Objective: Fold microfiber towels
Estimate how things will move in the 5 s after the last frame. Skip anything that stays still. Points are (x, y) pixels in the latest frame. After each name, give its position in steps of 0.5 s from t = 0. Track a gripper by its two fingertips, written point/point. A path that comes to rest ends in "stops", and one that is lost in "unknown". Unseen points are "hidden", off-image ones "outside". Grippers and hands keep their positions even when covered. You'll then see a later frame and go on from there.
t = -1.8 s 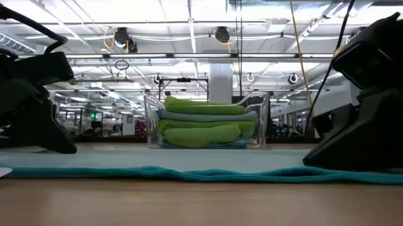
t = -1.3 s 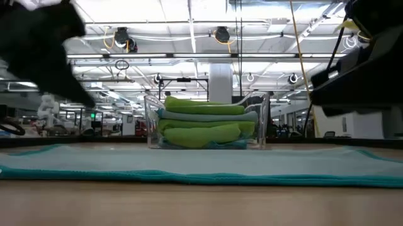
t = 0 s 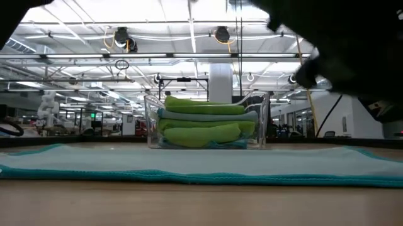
light blue towel with teal trim: (205, 164) (205, 164) (205, 164) (210, 165) (217, 166) (260, 147) (270, 134) (276, 120) (274, 124) (275, 123) (273, 113)
robot's left gripper: outside outside outside outside outside outside outside outside (380, 8)/(384, 7) (381, 9)/(383, 8) (377, 6)/(379, 5)
robot's right gripper: (386, 123)/(386, 123) (387, 122)/(387, 122) (395, 118)/(395, 119) outside/(383, 119) outside/(375, 149) outside/(384, 161) outside outside outside outside outside

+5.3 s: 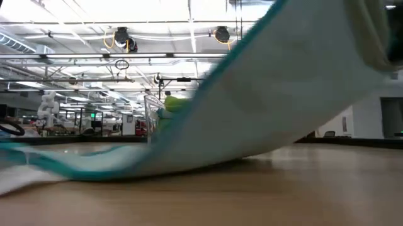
light blue towel with teal trim: (268, 100) (307, 77) (314, 62) (311, 67) (310, 89) (334, 142) (346, 168) (346, 162) (324, 145) (313, 144) (307, 147)
robot's left gripper: outside outside outside outside outside outside outside outside (263, 34)/(268, 32) (236, 91)/(241, 90) (234, 90)/(240, 89)
robot's right gripper: (390, 72)/(389, 72) outside outside outside outside outside outside (394, 28)/(393, 28) (318, 72)/(318, 73) (299, 83)/(299, 83) (299, 82)/(299, 82)

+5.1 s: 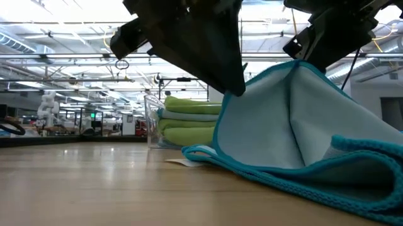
light blue towel with teal trim: (305, 148) (304, 158) (302, 168) stops
robot's left gripper: (234, 90)/(240, 89) (232, 97)/(245, 94) (225, 95)/(243, 91) (283, 2)/outside (400, 69)/outside (337, 139)/(359, 141) (220, 80)/(232, 82) (249, 85)/(269, 87) (249, 122)/(265, 133) (173, 114)/(186, 124) (313, 62)/(348, 52)
robot's right gripper: (299, 82)/(299, 82) (281, 81)/(281, 81) (278, 92)/(267, 96) (385, 68)/(348, 88) outside outside outside outside outside stops

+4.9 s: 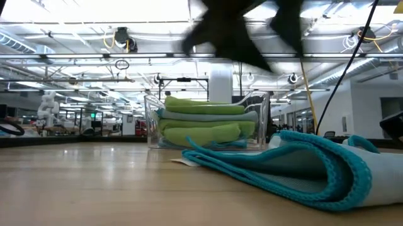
robot's left gripper: (272, 79)/(299, 74) (323, 103)/(373, 105) (329, 136)/(366, 142) (321, 144)/(323, 145) (300, 105)/(303, 105) (333, 118)/(377, 120) (340, 143)/(351, 145) (262, 96)/(262, 96) (188, 116)/(193, 119) (250, 70)/(273, 69) (334, 29)/outside

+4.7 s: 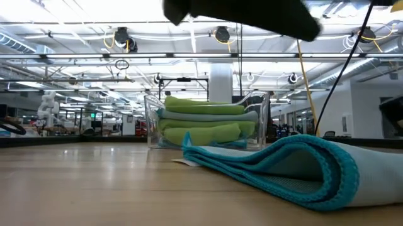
light blue towel with teal trim: (303, 169) (303, 171) (303, 172) (303, 173) (312, 150) (318, 135) (314, 135) (307, 139) (308, 135) (312, 129) (315, 124)
robot's left gripper: (310, 32)/(374, 1) (331, 32)/outside (301, 96)/(361, 90) (304, 154)/(339, 175) (307, 140)/(308, 141) (317, 103)/(319, 103) (301, 72)/(328, 68) (269, 74)/(332, 89) (274, 115)/(291, 128) (281, 112)/(282, 113) (291, 103)/(293, 104)
robot's right gripper: outside outside outside outside outside outside/(347, 149) (346, 159)/(343, 158) (327, 159)/(325, 159) (325, 146)/(323, 147) outside outside

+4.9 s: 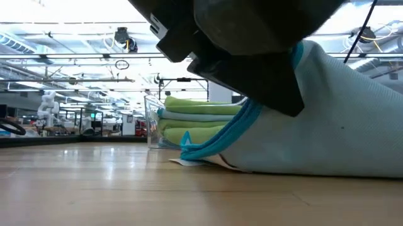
light blue towel with teal trim: (315, 124) (314, 123) (314, 123) (332, 111) (356, 96) (367, 88) (331, 105) (295, 122) (280, 133) (281, 141) (284, 152)
robot's left gripper: (292, 103)/(293, 104) (292, 104)/(294, 105) (298, 101)/(300, 102) outside outside outside (243, 75)/(244, 75) (223, 97)/(224, 97) (225, 103)/(226, 104) (229, 117)/(231, 118) (210, 97)/(220, 82)
robot's right gripper: outside outside outside outside outside outside (332, 98)/(331, 97) (334, 84)/(333, 85) (368, 95)/(366, 95) (375, 126)/(368, 128) outside/(393, 122)

